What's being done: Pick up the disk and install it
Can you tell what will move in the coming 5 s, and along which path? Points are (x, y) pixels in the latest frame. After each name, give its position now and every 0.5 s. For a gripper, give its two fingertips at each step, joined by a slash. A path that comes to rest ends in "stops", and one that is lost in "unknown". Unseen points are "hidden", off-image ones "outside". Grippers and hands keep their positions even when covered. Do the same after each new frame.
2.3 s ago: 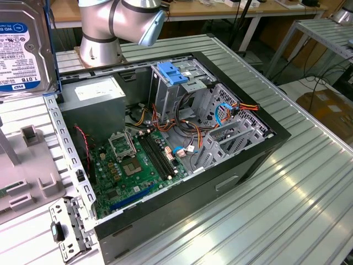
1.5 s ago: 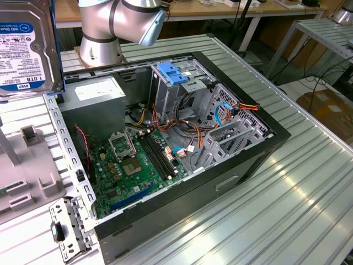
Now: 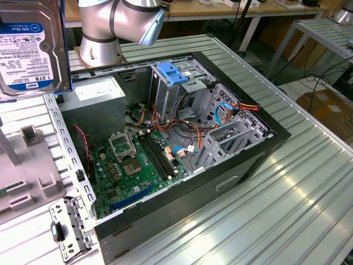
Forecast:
hard drive in blue caddy: (25, 48) (29, 48) (32, 48) (36, 49) (40, 49) (49, 50) (59, 51) (64, 52) (69, 52) (72, 52) (76, 53)
gripper: (8, 28)/(12, 41) (12, 28)/(16, 41) (18, 28)/(21, 41) (21, 28)/(24, 41) (23, 28)/(27, 41) (46, 31)/(51, 43) (51, 31)/(56, 43) (57, 31)/(62, 43) (62, 31)/(68, 43) (67, 31)/(72, 43) (71, 32)/(77, 44)

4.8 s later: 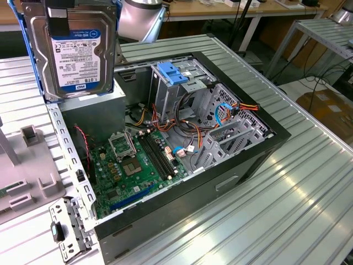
hard drive in blue caddy: (74, 52) (78, 53) (82, 54) (88, 54) (92, 55) (96, 56) (99, 56) (102, 56) (105, 57) (108, 57) (112, 58)
gripper: (69, 32)/(75, 44) (73, 32)/(79, 44) (78, 33)/(84, 45) (84, 34)/(90, 46) (87, 34)/(94, 46) (91, 35)/(98, 47) (95, 36)/(101, 47) (98, 36)/(105, 48) (101, 37)/(108, 49) (104, 37)/(111, 49) (108, 38)/(116, 50)

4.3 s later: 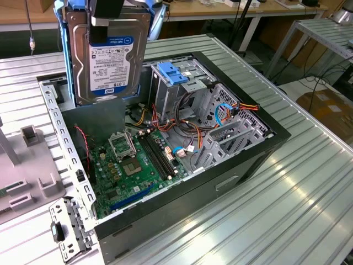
hard drive in blue caddy: (107, 57) (111, 57) (114, 58) (118, 58) (122, 59) (127, 60) (132, 61) (137, 62) (141, 63) (145, 63) (149, 64)
gripper: (103, 37)/(110, 49) (106, 38)/(114, 50) (111, 38)/(118, 50) (115, 39)/(123, 51) (119, 40)/(126, 52) (124, 41)/(132, 53) (129, 42)/(137, 53) (135, 42)/(143, 54) (140, 44)/(149, 55) (145, 45)/(153, 56) (148, 46)/(156, 57)

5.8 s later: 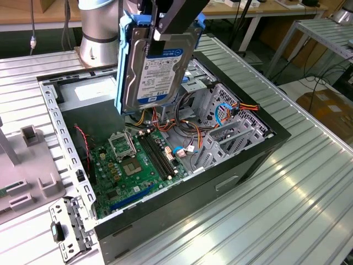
hard drive in blue caddy: (154, 66) (157, 67) (160, 68) (163, 68) (166, 69) (170, 71) (173, 73) (176, 75) (181, 78) (186, 80) (190, 81)
gripper: (154, 47)/(163, 59) (157, 48)/(166, 59) (160, 48)/(169, 60) (164, 49)/(173, 61) (166, 50)/(176, 62) (170, 52)/(179, 64) (173, 54)/(182, 66) (179, 58)/(189, 70) (183, 60)/(193, 73) (189, 62)/(200, 74) (194, 63)/(204, 75)

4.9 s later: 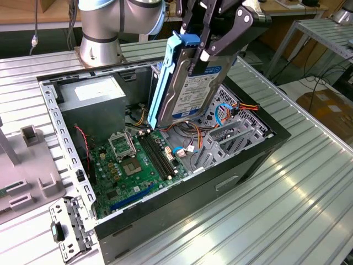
hard drive in blue caddy: (189, 81) (194, 82) (199, 84) (204, 86) (208, 87) (212, 88) (217, 90) (221, 91) (225, 92) (229, 94) (233, 95)
gripper: (193, 63)/(203, 75) (198, 64)/(209, 76) (204, 65)/(214, 77) (209, 66)/(220, 79) (212, 67)/(223, 80) (217, 69)/(228, 81) (221, 70)/(232, 82) (226, 71)/(237, 84) (230, 72)/(242, 85) (235, 74)/(247, 86) (239, 75)/(250, 87)

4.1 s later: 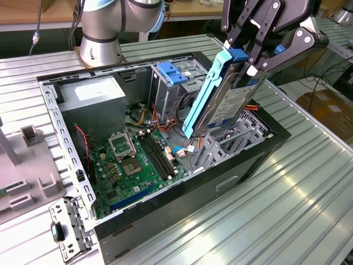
hard drive in blue caddy: (226, 93) (230, 94) (233, 95) (237, 96) (241, 97) (245, 98) (248, 98) (250, 96) (252, 94) (253, 92) (254, 90)
gripper: (231, 73)/(243, 85) (236, 74)/(247, 86) (239, 75)/(251, 87) (244, 76)/(256, 88) (249, 77)/(261, 89) (253, 78)/(266, 90) (257, 78)/(269, 90) (260, 76)/(272, 88) (260, 73)/(272, 85) (261, 71)/(272, 84) (262, 69)/(273, 82)

